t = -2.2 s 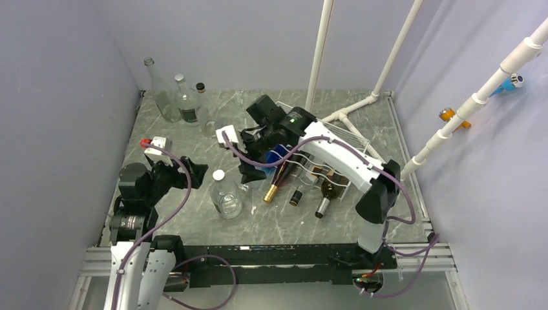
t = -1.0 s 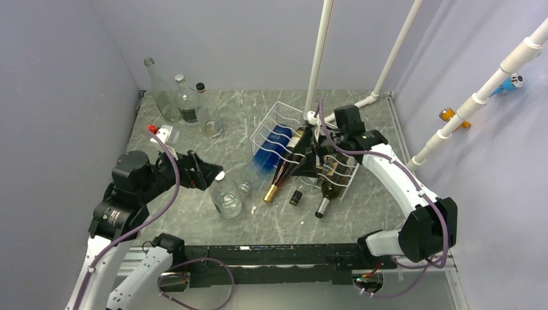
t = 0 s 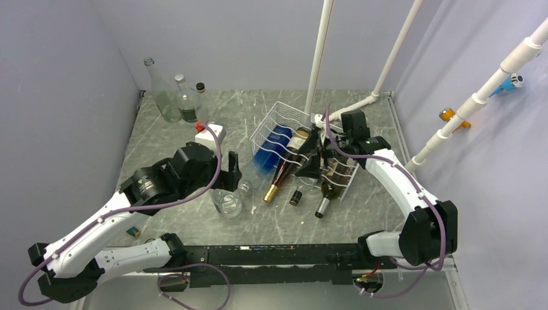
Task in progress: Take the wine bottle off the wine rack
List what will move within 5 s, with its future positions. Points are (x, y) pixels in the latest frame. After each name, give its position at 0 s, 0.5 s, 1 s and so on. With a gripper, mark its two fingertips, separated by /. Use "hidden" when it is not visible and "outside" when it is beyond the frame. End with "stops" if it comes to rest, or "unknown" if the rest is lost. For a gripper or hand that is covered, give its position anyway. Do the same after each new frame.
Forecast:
round clear glass bottle: (226, 196) (226, 196) (226, 196) (219, 190) (200, 169) (179, 150) (159, 132) (156, 127) (153, 122) stops
robot's left gripper: (213, 167)/(240, 174) (212, 174)/(237, 178) (218, 178)/(228, 180) (214, 175)/(223, 177) (191, 152)/(200, 152) (166, 138)/(176, 136) (145, 112)/(155, 110) (138, 103)/(147, 100) stops

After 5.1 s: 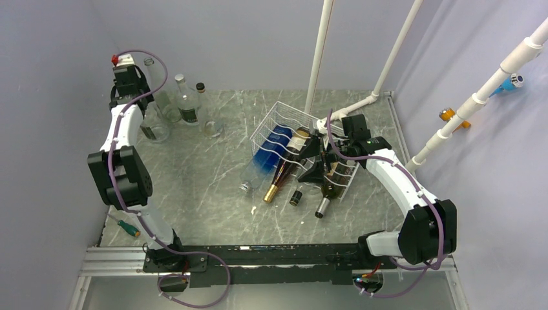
robot's left gripper: (134, 99)/(145, 95) (121, 89)/(146, 80) (137, 99)/(160, 89) (157, 119)/(180, 113) (200, 133)/(219, 134) (222, 149)/(241, 153) (234, 159)/(253, 163) (241, 161)/(260, 167) (247, 162)/(266, 169) (250, 162)/(268, 169) (252, 164)/(268, 170)

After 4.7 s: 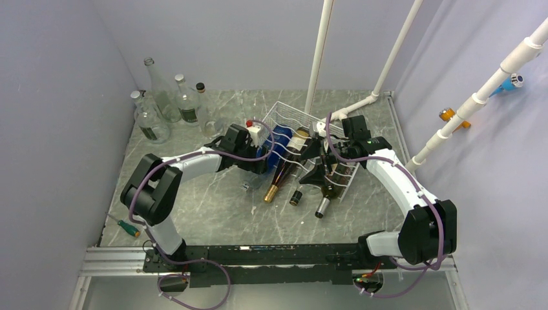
blue square glass bottle: (266, 156) (266, 155) (263, 157) (255, 164) (247, 171) (241, 177) (236, 182) (231, 186) (226, 191) stops
robot's left gripper: (251, 164)/(267, 170) (253, 165)/(268, 170) (253, 168)/(264, 173) (242, 174)/(254, 180) (233, 180)/(246, 186) (227, 187)/(240, 192) (220, 197)/(234, 200) (218, 200)/(232, 200) (219, 199)/(231, 196) stops
robot's right gripper: (299, 181)/(299, 159) (299, 181)/(299, 159) (300, 181)/(299, 159) (300, 181)/(299, 159) (300, 181)/(299, 159) (300, 181)/(299, 159) (300, 182)/(299, 159) (280, 190)/(273, 164) (250, 193)/(238, 168) (241, 196)/(229, 171) (237, 197)/(225, 175)

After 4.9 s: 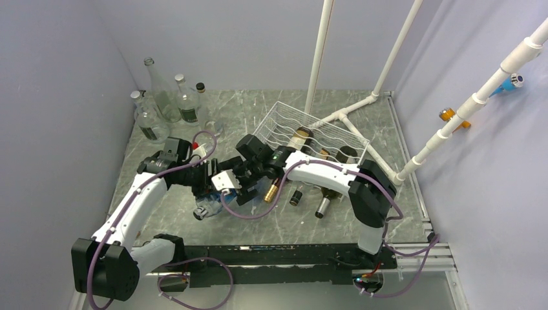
blue square glass bottle: (226, 194) (227, 194) (227, 194) (229, 193) (233, 188) (236, 181) (241, 171) (244, 166) stops
robot's left gripper: (222, 198)/(233, 193) (221, 198)/(232, 193) (221, 199)/(232, 192) (218, 195)/(232, 189) (212, 185)/(229, 179) (200, 164)/(219, 163) (180, 132)/(205, 140) (178, 133)/(203, 143) (186, 145)/(207, 148) (209, 150)/(227, 148) (213, 150)/(234, 141)
robot's right gripper: (237, 198)/(225, 175) (234, 195)/(223, 178) (234, 195)/(223, 178) (237, 198)/(227, 182) (238, 195)/(229, 179) (240, 190)/(232, 175) (243, 181)/(237, 166) (242, 176)/(239, 161) (241, 173)/(239, 159) stops

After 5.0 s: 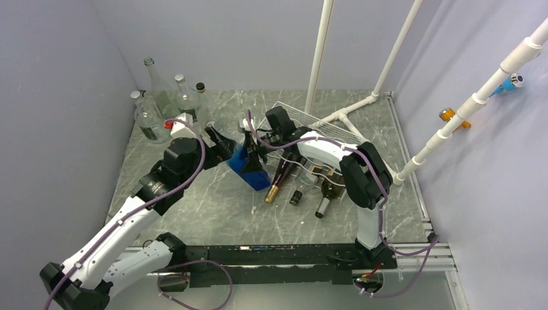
blue square glass bottle: (244, 164) (244, 164) (244, 164) (244, 164) (243, 164) (240, 164) (237, 164) (233, 164) (230, 162) (221, 156) (203, 144)
robot's left gripper: (213, 150)/(234, 141) (218, 151)/(240, 142) (217, 149)/(238, 140) (219, 148)/(237, 140) (221, 145)/(236, 139) (219, 145)/(235, 141) (217, 146)/(234, 143) (214, 145)/(230, 144) (215, 141)/(232, 143) (209, 136)/(226, 138) (185, 121)/(202, 121)
robot's right gripper: (239, 172)/(238, 159) (239, 172)/(237, 159) (239, 172)/(237, 159) (239, 172)/(237, 160) (238, 171)/(236, 158) (236, 173)/(235, 158) (236, 171)/(233, 153) (243, 173)/(238, 153) (256, 173)/(251, 150) (272, 174)/(268, 151) (285, 172)/(283, 148)

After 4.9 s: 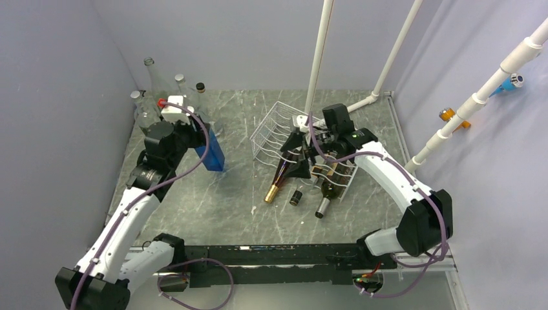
blue square glass bottle: (208, 146) (189, 140) (181, 130) (175, 124) (172, 120) (171, 118) (170, 117) (169, 115) (168, 114) (167, 112) (166, 110)
robot's left gripper: (191, 123)/(208, 124) (173, 116)/(191, 116) (165, 106)/(182, 105) (160, 100)/(177, 99) (159, 96)/(175, 96) (159, 94)/(176, 94) (157, 95)/(174, 95) (142, 81)/(168, 79) (133, 81)/(162, 77) (146, 110)/(172, 105) (182, 139)/(202, 137)
robot's right gripper: (283, 175)/(280, 151) (286, 169)/(285, 145) (287, 167)/(287, 143) (288, 167)/(287, 143) (288, 167)/(287, 144) (288, 167)/(287, 144) (288, 168)/(287, 144) (288, 167)/(287, 144) (289, 167)/(288, 143) (299, 168)/(298, 143) (318, 165)/(322, 139)

